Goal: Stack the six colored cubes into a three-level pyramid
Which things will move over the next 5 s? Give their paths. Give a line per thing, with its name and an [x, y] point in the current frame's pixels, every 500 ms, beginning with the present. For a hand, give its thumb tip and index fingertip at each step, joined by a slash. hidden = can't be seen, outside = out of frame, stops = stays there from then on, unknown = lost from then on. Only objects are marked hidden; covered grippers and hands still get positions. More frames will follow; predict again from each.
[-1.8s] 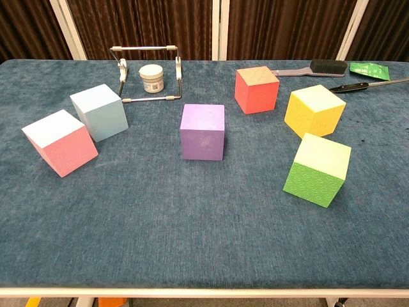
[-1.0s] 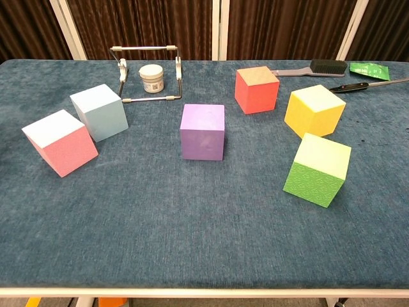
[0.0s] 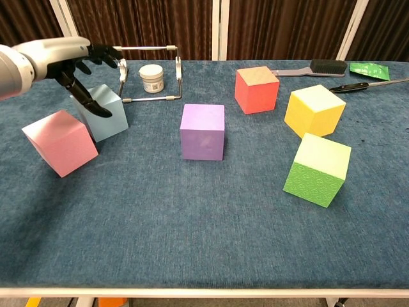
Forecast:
light blue cube: [100, 113] [100, 113] [100, 113] [108, 104] [117, 106] [130, 124] [141, 127] [151, 126] [158, 128] [160, 129] [161, 130]
left robot hand: [111, 115]/[122, 57] [107, 119]/[116, 65] [103, 115]/[107, 61] [107, 108]/[114, 52] [113, 112]/[129, 53] [122, 133]/[158, 73] [134, 137]/[170, 77] [144, 135]/[181, 77] [152, 136]/[188, 79] [154, 137]/[190, 81] [155, 139]/[191, 83]

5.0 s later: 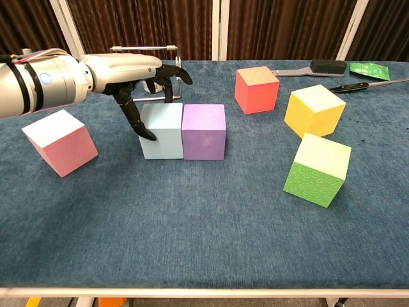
yellow cube: [314, 113] [314, 113] [314, 113] [314, 113] [314, 113] [314, 113] [314, 110] [308, 101] [288, 96] [264, 113] [257, 120]
left robot hand: [155, 139]/[191, 83] [155, 141]/[192, 86] [154, 144]/[192, 88] [121, 140]/[160, 79] [29, 118]/[63, 44] outside outside [0, 104]/[5, 37] [0, 102]/[4, 31] outside outside
right robot hand: outside outside outside outside outside outside [332, 117]/[296, 71] [322, 106]/[291, 54] [300, 100]/[272, 44] [272, 118]/[244, 65] [263, 126]/[239, 72]

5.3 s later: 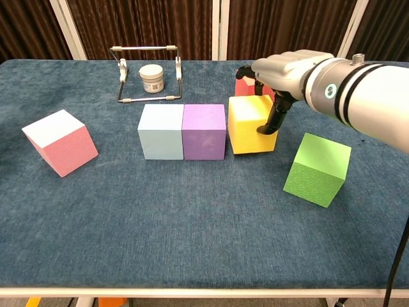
yellow cube: [253, 124] [246, 126] [247, 129] stops
left robot hand: outside outside outside outside outside outside outside [19, 70]/[26, 0] [36, 102]/[40, 34] [63, 156]/[65, 91] [55, 152]/[51, 87]
right robot hand: [258, 130]/[238, 77] [249, 132]/[231, 80] [251, 136]/[232, 84] [250, 138]/[232, 86] [251, 139]/[232, 87] [253, 143]/[233, 88] [272, 114]/[253, 53] [312, 77]/[303, 25] [338, 66]/[332, 17] [352, 74]/[341, 15] [346, 79]/[334, 22]

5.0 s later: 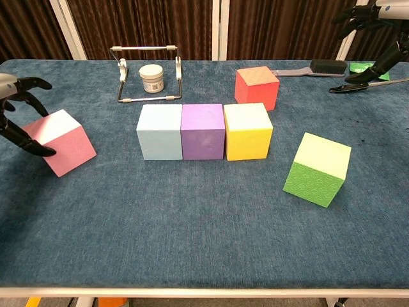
pink cube: [59, 142] [63, 143] [63, 124] [42, 101] [32, 99] [30, 98] [63, 91] [126, 89] [161, 92] [174, 94] [176, 91]
left robot hand: [55, 152]/[51, 87] [60, 155]/[55, 90] [56, 137]/[58, 69] [30, 116]/[44, 41] [18, 114]/[33, 39] [17, 113]/[31, 38] [47, 104]/[70, 28] [110, 100]/[140, 27] [148, 101]/[178, 33] [160, 104]/[193, 39] [162, 102]/[197, 37]
right robot hand: [346, 79]/[334, 22] [339, 88]/[327, 33] [327, 99]/[311, 46] [298, 118]/[278, 69] [270, 124]/[248, 73] [264, 120]/[247, 72] [298, 87]/[286, 33] [345, 46]/[354, 0] [368, 43]/[378, 0] [375, 47]/[383, 0] [376, 53]/[378, 1]

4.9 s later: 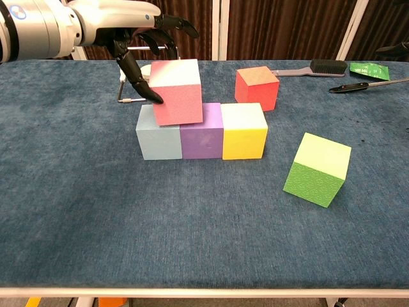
red cube: [257, 90] [257, 90] [257, 90] [257, 90] [257, 90] [257, 90] [257, 90] [257, 90] [257, 90] [257, 90] [258, 71]
left robot hand: [162, 102]/[197, 36] [162, 101]/[197, 37] [162, 105]/[197, 42] [163, 106]/[198, 43] [163, 106]/[199, 43] [163, 107]/[199, 44] [163, 106]/[201, 43] [99, 88]/[131, 20] outside outside outside
right robot hand: [376, 51]/[380, 0] [373, 61]/[367, 6] [372, 67]/[366, 12] [371, 70]/[365, 16] [371, 72]/[364, 19] [371, 75]/[364, 23] [374, 77]/[367, 26] [359, 82]/[343, 33] [310, 87]/[287, 41] [268, 91]/[244, 51] [258, 72]/[232, 30]

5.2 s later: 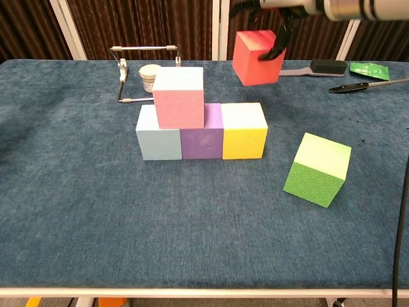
red cube: [259, 58] [258, 61] [254, 80] [243, 91] [232, 96] [228, 96] [232, 95] [232, 97] [233, 97] [235, 95] [235, 93]
right robot hand: [259, 58]/[231, 14] [254, 62]/[229, 12] [248, 82]/[224, 32] [236, 93]/[213, 43] [224, 98]/[202, 48] [220, 99]/[199, 48] [223, 98]/[203, 47] [222, 99]/[204, 49] [223, 99]/[206, 48] [224, 97]/[208, 46] [224, 95]/[209, 45]

